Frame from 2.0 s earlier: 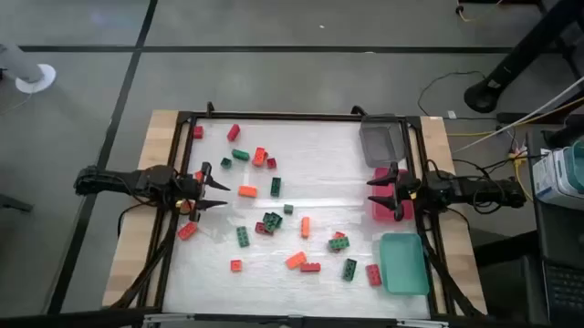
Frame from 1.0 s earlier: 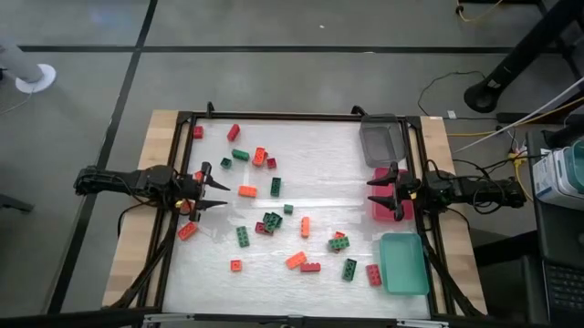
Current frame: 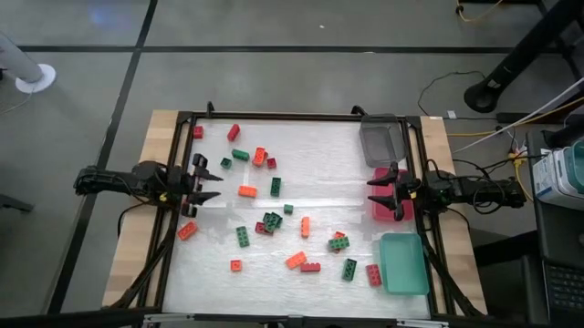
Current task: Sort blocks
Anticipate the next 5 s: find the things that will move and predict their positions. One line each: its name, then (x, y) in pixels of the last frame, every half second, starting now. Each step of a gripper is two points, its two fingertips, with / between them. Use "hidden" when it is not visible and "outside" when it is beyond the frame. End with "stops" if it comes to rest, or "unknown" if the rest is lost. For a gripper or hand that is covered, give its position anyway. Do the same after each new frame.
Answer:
orange brick: (259, 157) (259, 157) (259, 157) (259, 157) (259, 157) (260, 157) (272, 154) (294, 170) (311, 186) (314, 192) (314, 195)
robot's left gripper: (223, 180)/(221, 192) (236, 155)/(240, 163) (261, 154)/(268, 160) (260, 150)/(268, 155) (258, 155)/(266, 160) (259, 158)/(264, 161) (271, 153)/(274, 155) (299, 173)/(300, 176) (319, 189)/(319, 193) (319, 195)/(319, 200) (318, 198)/(318, 204)
robot's right gripper: (367, 197)/(366, 183) (367, 190)/(368, 177) (368, 186)/(369, 173) (368, 187)/(369, 174) (368, 187)/(369, 174) (368, 187)/(369, 174) (368, 185)/(369, 172) (360, 185)/(361, 171) (336, 194)/(336, 178) (320, 203)/(318, 187) (319, 201)/(318, 195)

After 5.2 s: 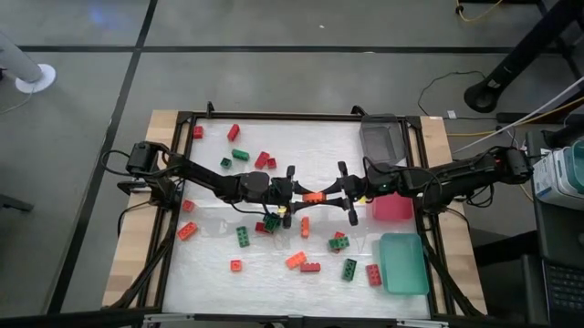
orange brick: (314, 197) (324, 172) (341, 158) (363, 152) (381, 147) stops
red brick: (262, 159) (262, 159) hidden hidden hidden hidden (263, 161) (263, 158) (273, 159) (288, 179) (292, 188)
robot's left gripper: (318, 198)/(318, 204) (316, 180)/(317, 193) (302, 172)/(306, 183) (294, 173)/(299, 182) (271, 163)/(278, 171) (256, 157)/(264, 164) (256, 162)/(264, 169) (258, 160)/(263, 164) (272, 161)/(276, 166) (284, 185)/(284, 191) (288, 192)/(287, 198)
robot's right gripper: (319, 201)/(318, 195) (320, 181)/(320, 175) (364, 133)/(367, 128) (379, 127)/(384, 121) (376, 132)/(383, 124) (375, 131)/(383, 124) (375, 131)/(382, 124) (351, 132)/(356, 125) (323, 151)/(321, 141) (308, 186)/(302, 174) (302, 190)/(297, 177)

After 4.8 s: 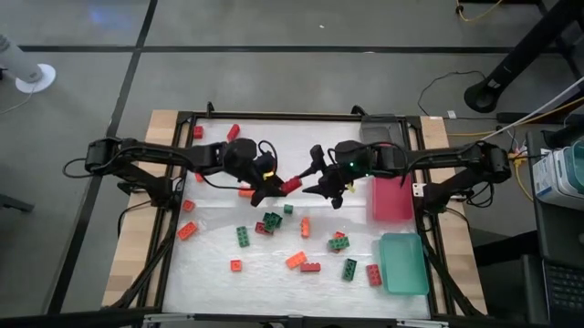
red brick: (291, 186) (294, 190) (295, 193) (302, 189) (333, 182) (371, 182) hidden (395, 196) stops
robot's left gripper: (287, 189)/(286, 195) (291, 194)/(289, 201) (291, 194)/(289, 201) (291, 190)/(289, 199) (281, 183)/(281, 192) (272, 187)/(273, 195) (270, 191)/(270, 199) (269, 198)/(269, 207) (268, 203)/(270, 212) (259, 185)/(265, 192) (272, 181)/(279, 186)
robot's right gripper: (302, 190)/(297, 178) (299, 193)/(294, 180) (298, 193)/(295, 187) (304, 188)/(302, 182) (343, 183)/(343, 177) (384, 186)/(385, 180) (388, 188)/(389, 182) (387, 191)/(390, 180) (381, 191)/(384, 179) (371, 190)/(374, 178) (366, 190)/(369, 178)

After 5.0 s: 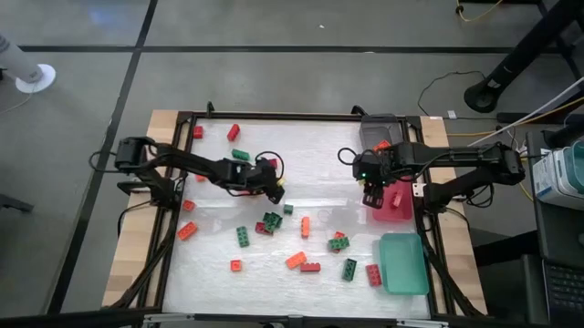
green brick: hidden hidden hidden (300, 191) (302, 192) (305, 192) (305, 192) (311, 197) (324, 215) stops
robot's left gripper: (272, 181)/(279, 186) (274, 184)/(282, 189) (279, 185)/(281, 186) (293, 187)/(294, 189) (304, 188)/(304, 189) (305, 189)/(305, 191) (305, 188)/(305, 191) (304, 182)/(304, 187) (298, 173)/(299, 178) (300, 189)/(298, 197) (298, 197)/(296, 206)
robot's right gripper: (366, 190)/(369, 178) (363, 190)/(367, 178) (345, 186)/(347, 174) (329, 184)/(329, 170) (315, 194)/(310, 181) (310, 197)/(305, 183) (309, 196)/(306, 187) (317, 199)/(314, 191) (348, 216)/(347, 210) (357, 222)/(357, 222) (334, 221)/(335, 210)

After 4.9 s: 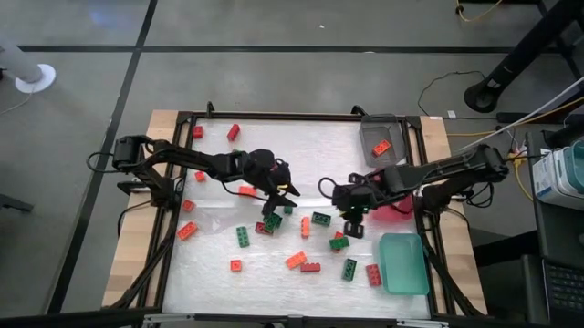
robot's left gripper: (299, 196)/(297, 205) (292, 199)/(290, 208) (291, 200)/(288, 209) (282, 202)/(280, 211) (277, 209)/(277, 218) (255, 209)/(258, 218) (258, 196)/(262, 205) (258, 195)/(262, 203) (249, 193)/(250, 203) (243, 186)/(243, 196) (243, 183)/(244, 193)
robot's right gripper: (339, 217)/(340, 209) (329, 226)/(331, 209) (321, 227)/(324, 210) (318, 222)/(321, 206) (324, 218)/(326, 211) (338, 225)/(339, 216) (371, 265)/(374, 254) (402, 278)/(406, 267) (406, 265)/(411, 255) (407, 268)/(414, 254) (408, 269)/(415, 254)

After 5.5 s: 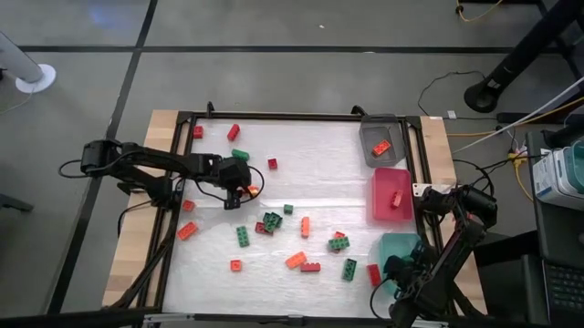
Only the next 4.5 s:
orange brick: (247, 191) (246, 193) (245, 193) (261, 202) (278, 211) (276, 223) (275, 226) (287, 223) hidden (365, 127)
robot's left gripper: (245, 184)/(245, 193) (243, 189)/(243, 198) (243, 192)/(243, 198) (263, 199)/(263, 205) (280, 211)/(276, 216) (277, 224)/(272, 230) (277, 225)/(271, 232) (283, 206)/(277, 217) (271, 199)/(268, 209) (266, 201)/(264, 212)
robot's right gripper: (410, 272)/(417, 257) (413, 275)/(420, 260) (411, 279)/(418, 264) (345, 247)/(352, 230) (307, 222)/(310, 206) (281, 235)/(279, 216) (276, 231)/(274, 221) (293, 221)/(292, 215) (329, 169)/(330, 163) (361, 129)/(363, 124)

